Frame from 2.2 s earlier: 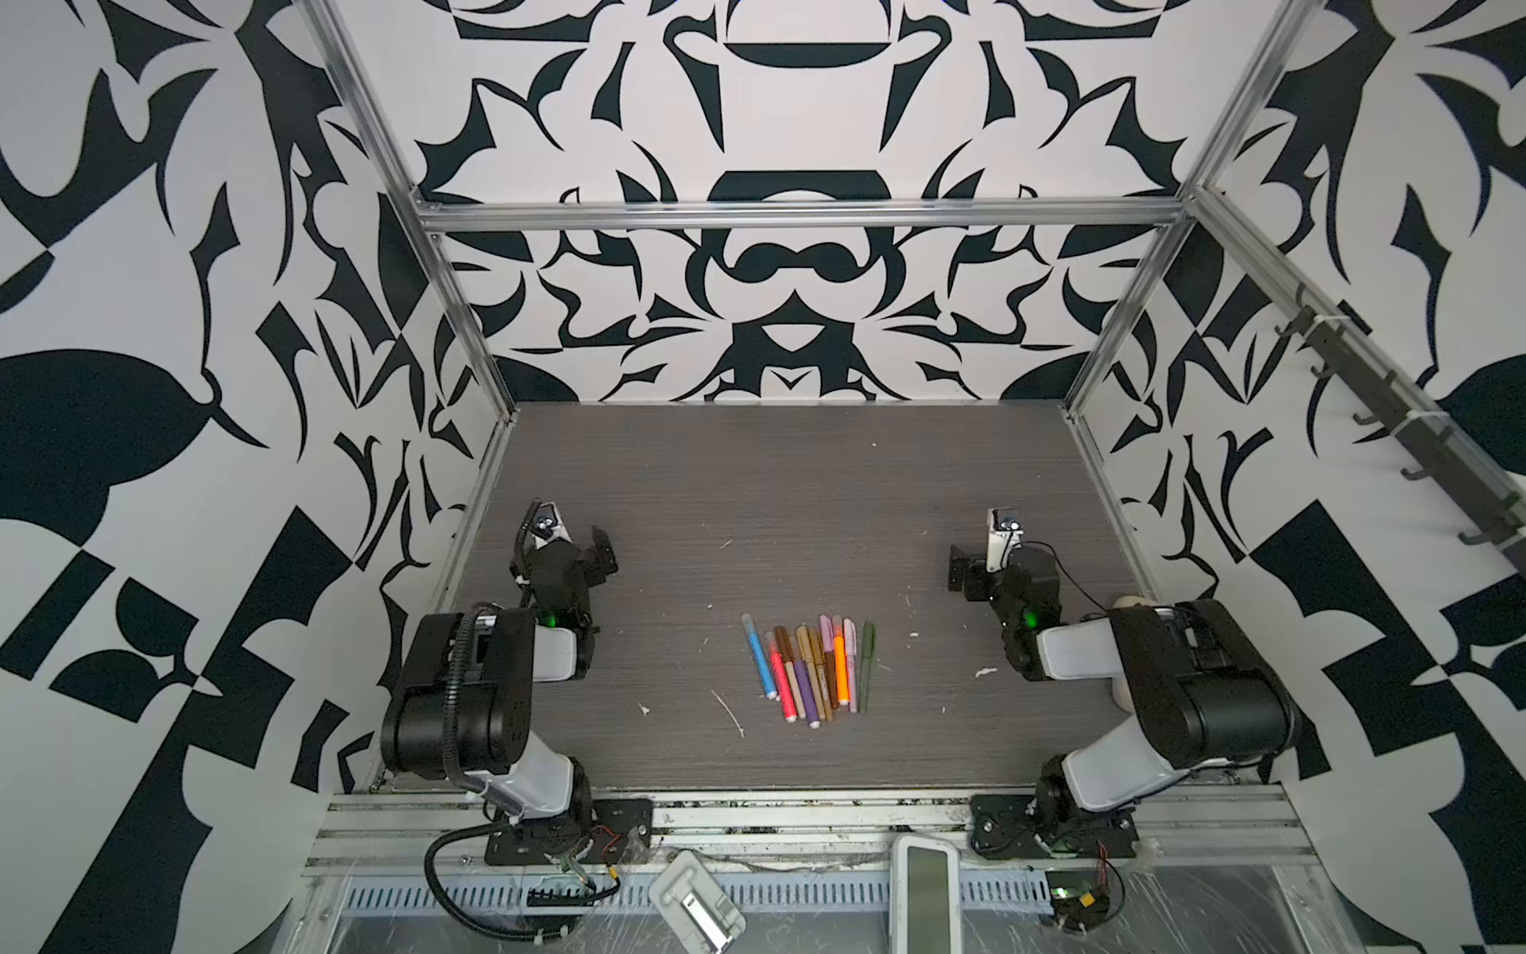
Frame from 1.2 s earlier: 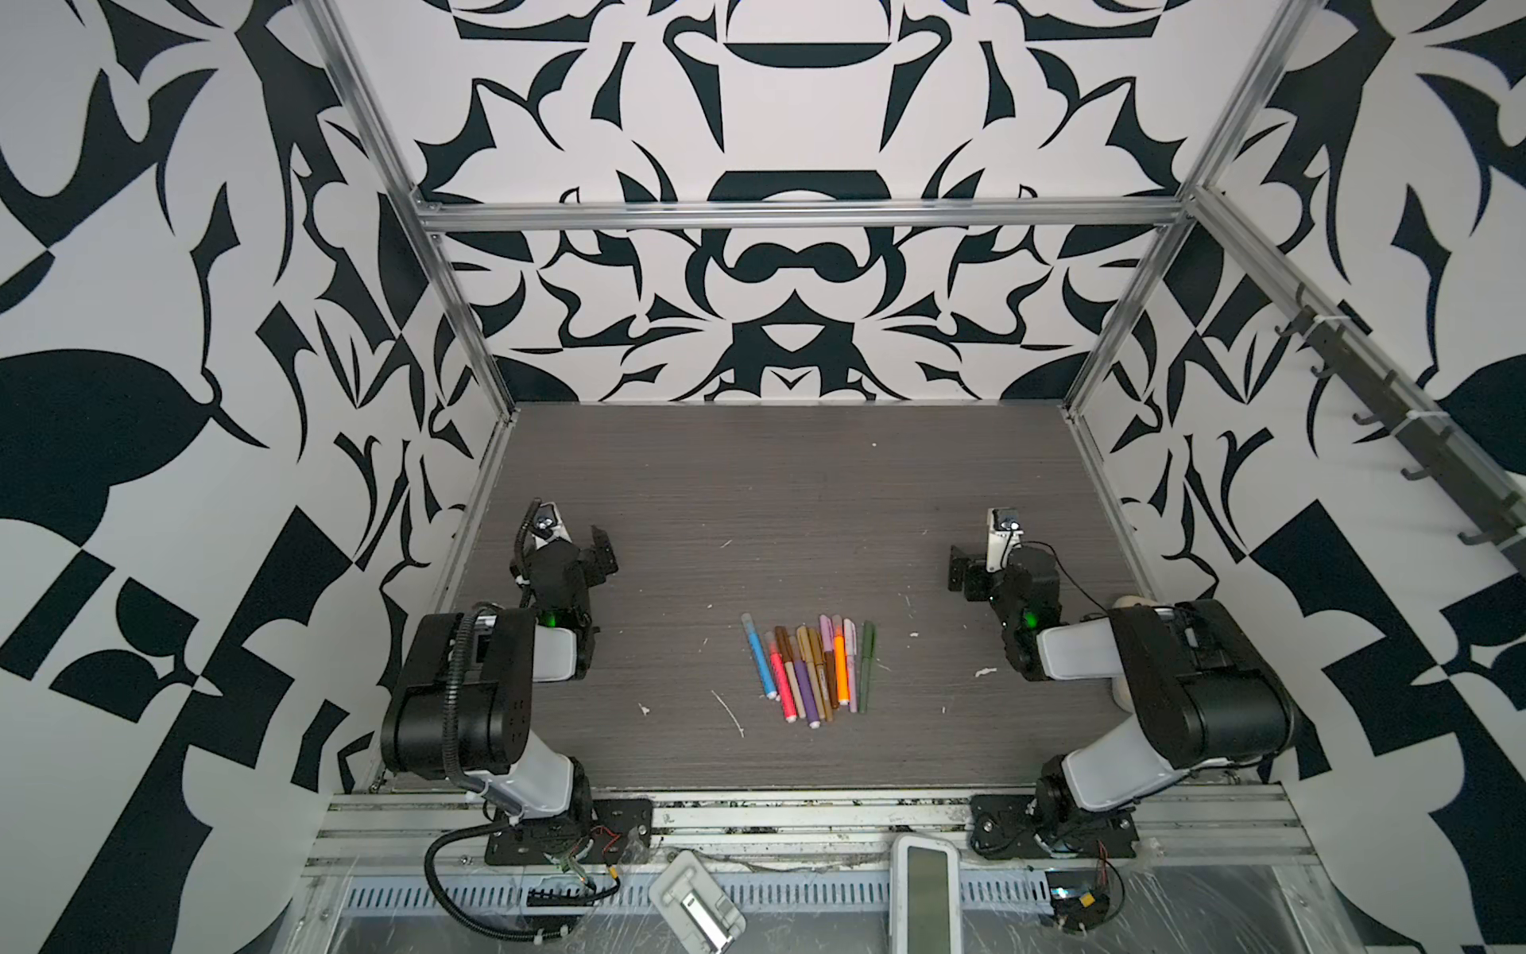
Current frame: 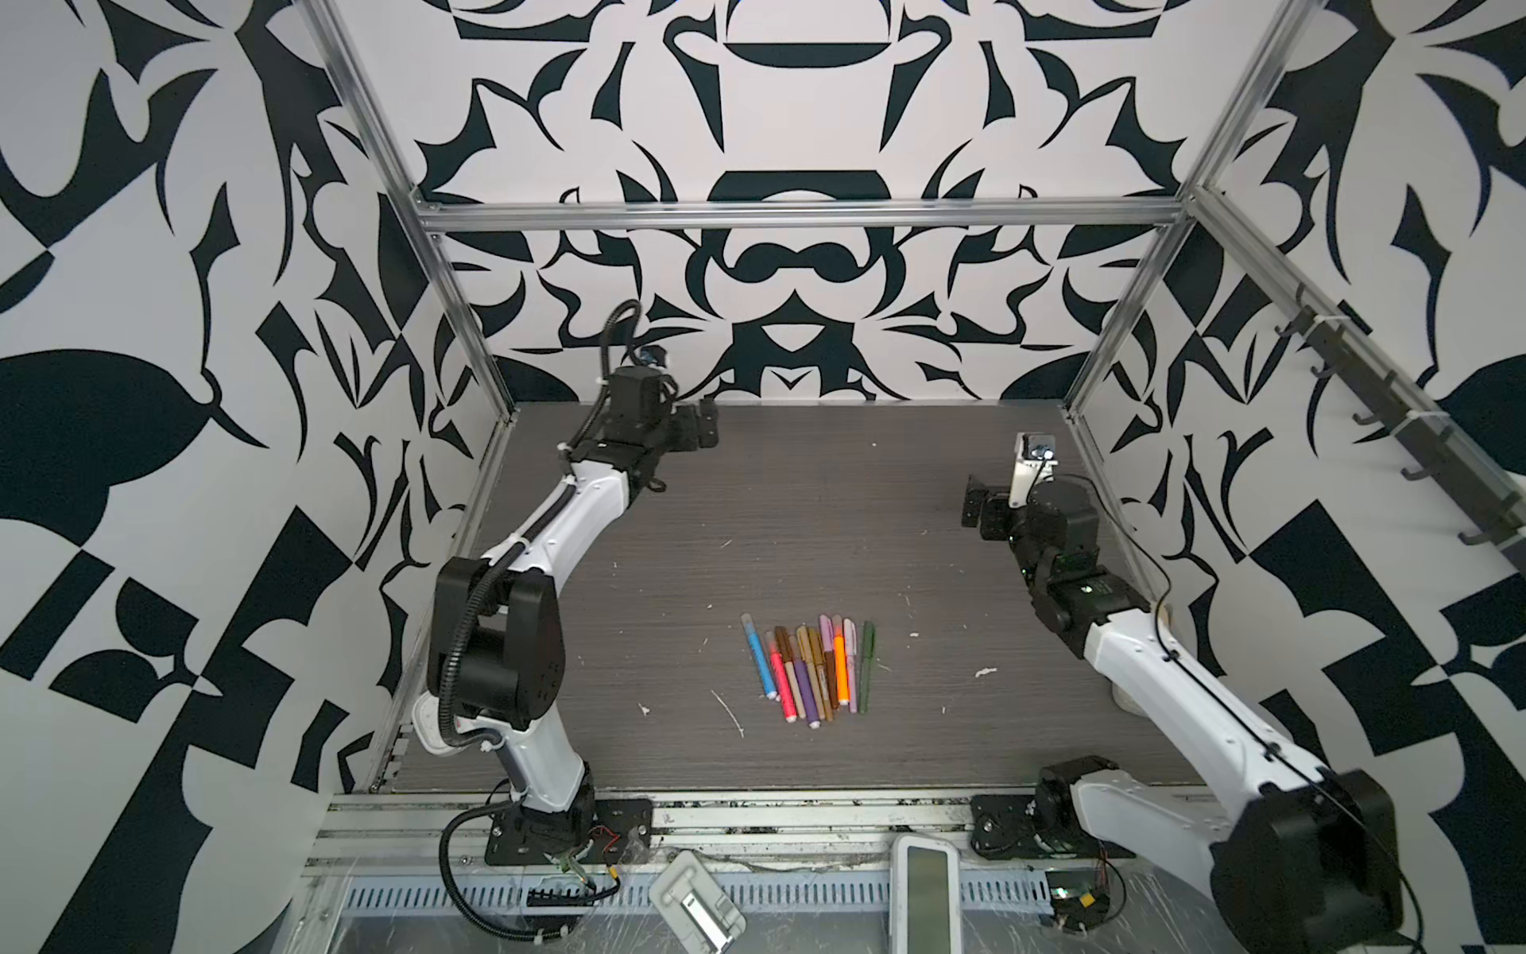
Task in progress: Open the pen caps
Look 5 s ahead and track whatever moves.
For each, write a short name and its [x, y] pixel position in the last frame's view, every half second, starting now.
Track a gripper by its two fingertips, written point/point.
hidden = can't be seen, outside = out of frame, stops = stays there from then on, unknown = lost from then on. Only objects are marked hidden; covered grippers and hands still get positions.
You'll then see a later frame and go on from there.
green pen body: [866, 675] [866, 675] [866, 675] [866, 675] [866, 675] [866, 675] [866, 675] [865, 653] [864, 618] stops
green pen cap: [868, 639] [868, 639] [868, 639] [868, 639] hidden hidden hidden hidden [856, 586] stops
robot's left gripper: [668, 415]/[723, 412] [693, 511]/[758, 513] [624, 603]/[687, 577] [646, 622]/[699, 588] [645, 636]/[696, 599] [643, 637]/[697, 603] [676, 632]/[730, 604] [773, 594]/[822, 565] [843, 569]/[868, 552] [849, 579]/[876, 561] [852, 584]/[872, 570]
robot's right gripper: [970, 479]/[1036, 479] [862, 591]/[919, 567] [874, 673]/[913, 673] [876, 695]/[898, 697] [853, 683]/[864, 684] [858, 683]/[867, 684] [865, 707]/[868, 707] [888, 638]/[891, 638] [863, 635]/[865, 636] [861, 614]/[863, 614] [866, 619]/[869, 620]

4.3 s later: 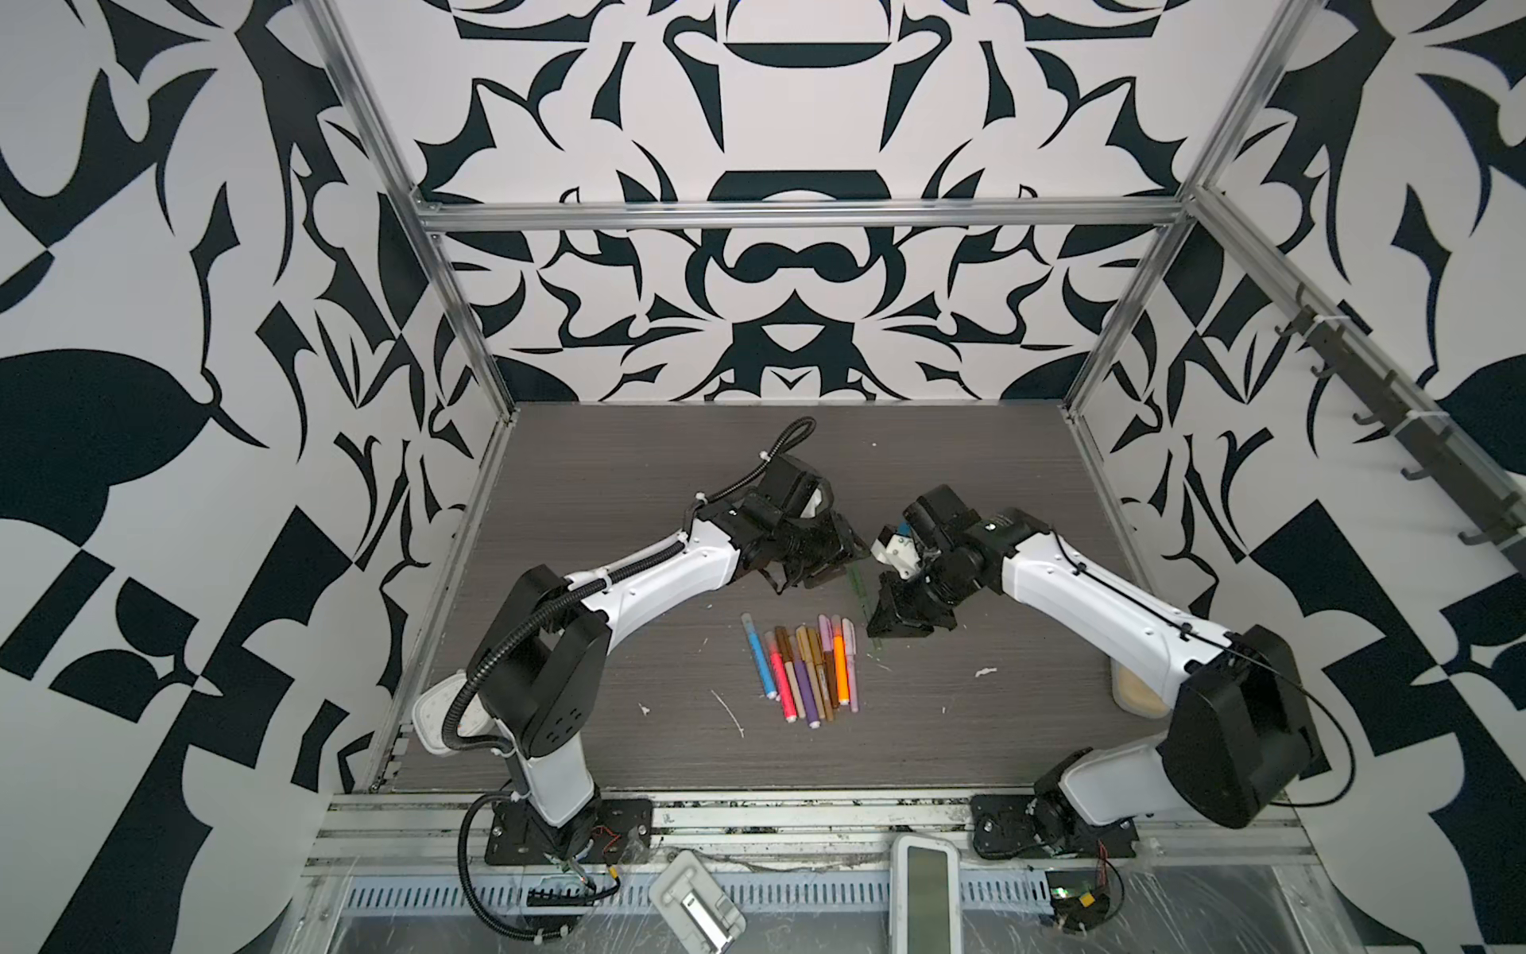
green pen body: [866, 615] [868, 620] [870, 625] [870, 622] [870, 613] [870, 606] [881, 620] [892, 635] [923, 599] [918, 564] [913, 551]
green pen cap: [858, 582] [858, 587] [858, 591] [861, 589] [861, 582] [861, 575] [806, 555] [751, 536] [696, 560] [693, 569] [693, 577]
robot's left gripper: [848, 571]/[872, 555] [851, 585]/[870, 572] [856, 578]/[867, 570] [863, 577]/[868, 573] [863, 581]/[874, 572] [869, 579]/[874, 575] [856, 572]/[861, 569] [733, 487]/[738, 483] [695, 562]/[701, 561] [687, 574]/[694, 574] [684, 577]/[711, 575]
robot's right gripper: [868, 633]/[870, 634] [862, 614]/[864, 614] [872, 639]/[874, 639] [872, 638]/[874, 638] [866, 630]/[868, 631] [859, 619]/[870, 621] [860, 619]/[863, 620] [883, 676]/[886, 675] [919, 612]/[923, 613] [918, 555]/[922, 555] [914, 560]/[918, 560]

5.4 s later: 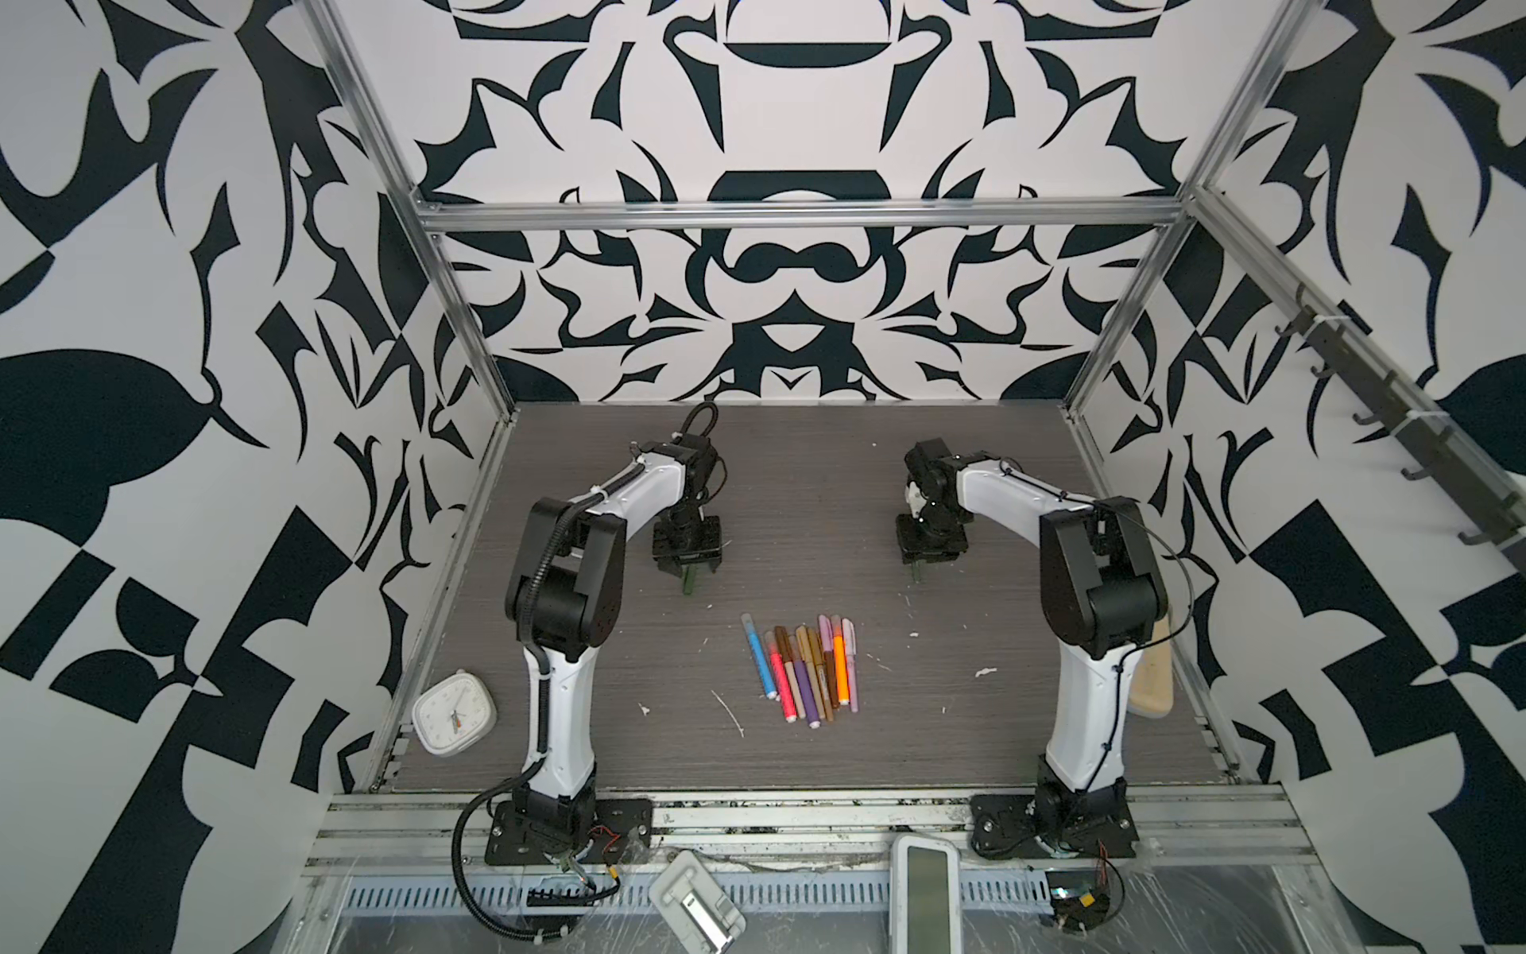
pale pink pen body: [851, 673] [851, 673] [851, 673] [851, 673] [846, 670] [844, 670] [865, 669] [875, 669] [884, 676] [874, 658] [840, 632]
pale pink pen cap: [849, 637] [849, 637] [849, 637] [849, 637] [846, 634] [846, 634] [855, 633] [862, 633] [870, 640] [855, 622] [822, 598]
robot's left gripper: [682, 573]/[713, 569] [683, 579]/[714, 568] [698, 591]/[725, 573] [702, 603]/[729, 584] [701, 606]/[728, 587] [703, 605]/[730, 585] [702, 609]/[729, 590] [703, 610]/[729, 590] [696, 617]/[723, 596] [709, 607]/[735, 590] [761, 584]/[789, 566]
robot's right gripper: [905, 560]/[927, 560] [907, 581]/[937, 579] [883, 686]/[900, 684] [861, 691]/[877, 691] [852, 690]/[866, 690] [847, 686]/[861, 686] [860, 685]/[870, 685] [876, 686]/[889, 685] [895, 701]/[898, 700] [882, 680]/[885, 679] [844, 654]/[847, 653]

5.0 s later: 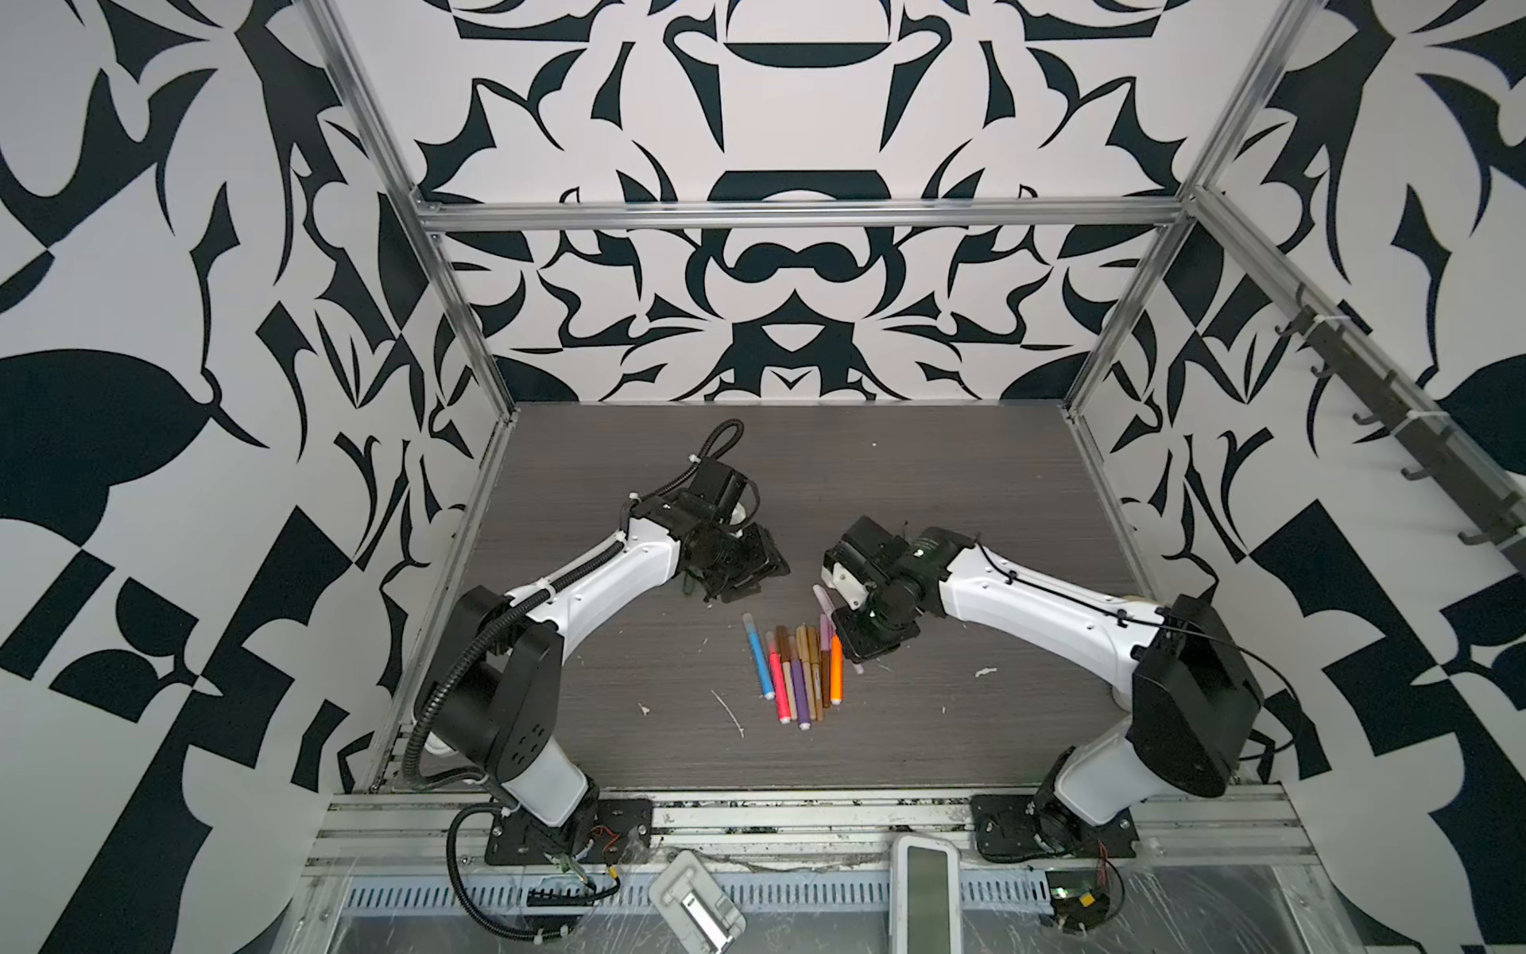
pale pink pen body: [842, 632] [820, 627] [823, 618] [827, 622] [827, 625] [823, 622] [820, 620] [823, 618] [860, 615] [898, 611] [936, 605]
pale pink pen cap: [823, 599] [806, 594] [810, 587] [813, 591] [811, 591] [808, 589] [808, 587] [811, 584] [749, 575] [687, 565] [656, 579]
robot's left gripper: [760, 587]/[788, 570] [776, 572]/[802, 553] [798, 597]/[824, 580] [811, 593]/[823, 584] [813, 580]/[817, 577] [812, 579]/[817, 575] [805, 582]/[820, 573] [812, 576]/[818, 572] [721, 441]/[725, 437] [691, 545]/[696, 541] [655, 579]/[662, 576]
robot's right gripper: [846, 655]/[849, 653] [826, 648]/[829, 647] [819, 625]/[822, 625] [825, 629]/[828, 629] [829, 637]/[832, 637] [820, 636]/[825, 636] [817, 632]/[819, 632] [819, 631]/[822, 631] [829, 679]/[831, 679] [886, 629]/[889, 629] [941, 620]/[944, 620]

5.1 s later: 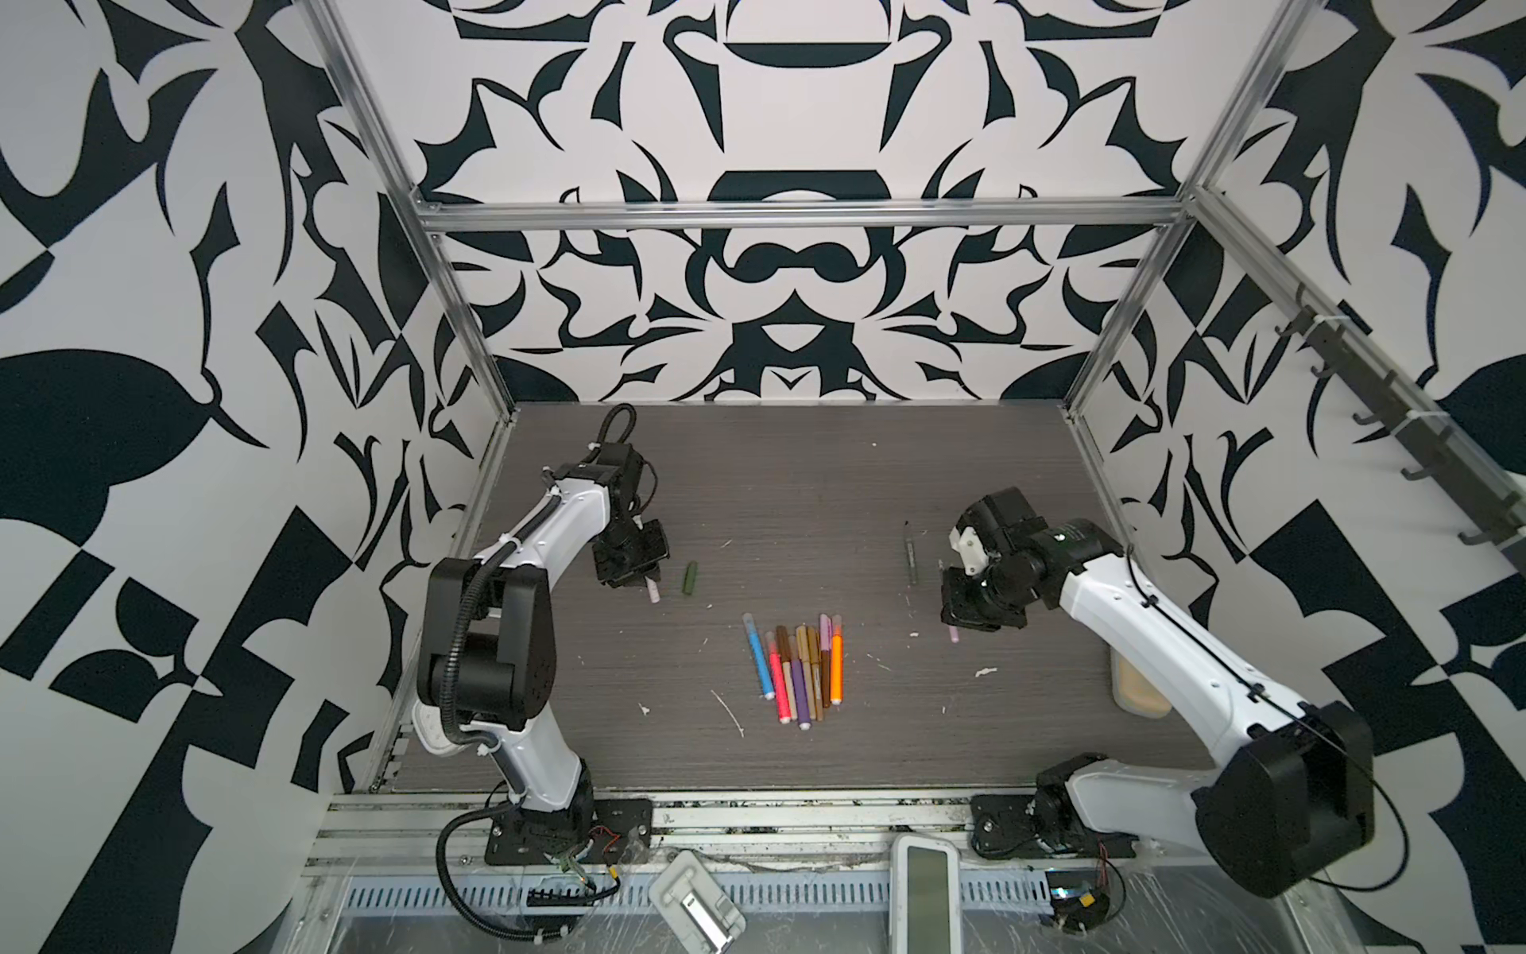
green pen cap: [689, 577] [690, 577] [698, 577] [705, 579] [710, 582] [714, 584] stops
pale pink pen cap: [651, 584] [658, 575] [679, 575] [692, 579] [695, 590] [697, 595] [698, 591] [700, 587] stops
robot's left gripper: [651, 581]/[657, 579] [658, 573]/[665, 571] [686, 571]/[693, 570] [688, 575]/[694, 574] [696, 594]/[703, 593] [691, 593]/[698, 592] [690, 592]/[696, 590] [702, 591]/[708, 588] [702, 588]/[708, 585] [706, 579]/[712, 576] [700, 579]/[719, 574]

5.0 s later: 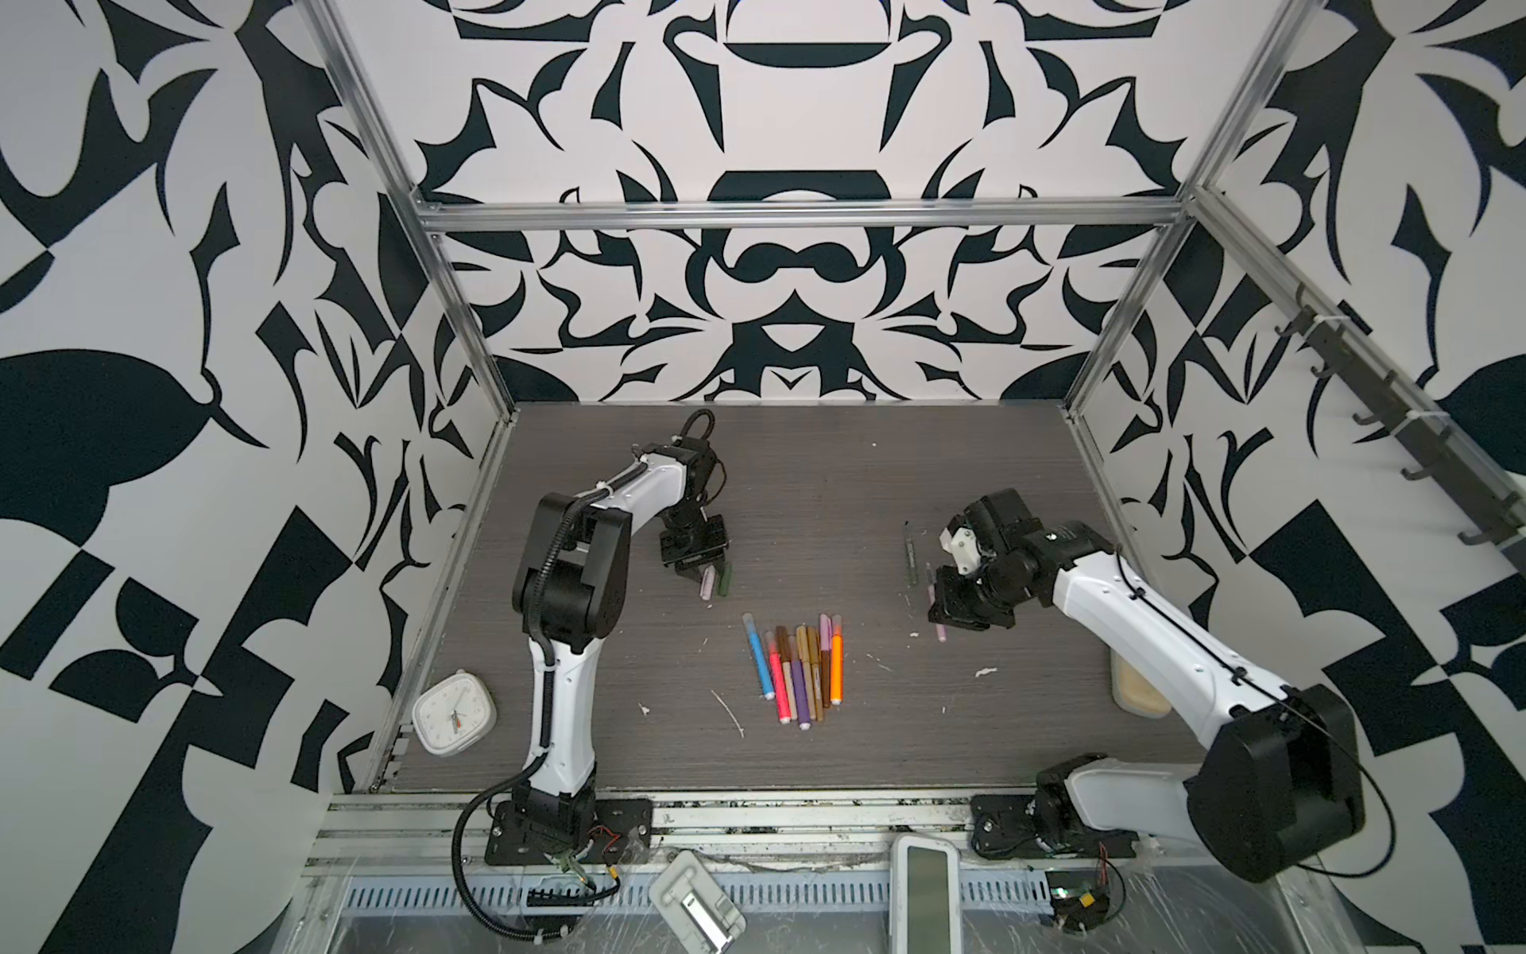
pale pink pen body: [935, 601] [939, 558] [928, 539] [922, 545] [922, 548] stops
robot's left gripper: [700, 579]/[719, 574] [695, 571]/[715, 565] [685, 550]/[704, 543] [676, 561]/[694, 553] [679, 561]/[695, 552] [685, 557]/[701, 547] [694, 566]/[714, 542] [677, 570]/[701, 518] [675, 580]/[686, 534] [665, 576]/[676, 536] [662, 571]/[679, 532]
robot's right gripper: [932, 617]/[935, 617] [937, 572]/[940, 572] [924, 553]/[926, 553] [917, 554]/[919, 555] [919, 563]/[922, 563] [919, 547]/[932, 551] [855, 662]/[867, 660] [840, 700]/[855, 696] [817, 681]/[829, 679] [822, 689]/[830, 687] [827, 689]/[834, 688]

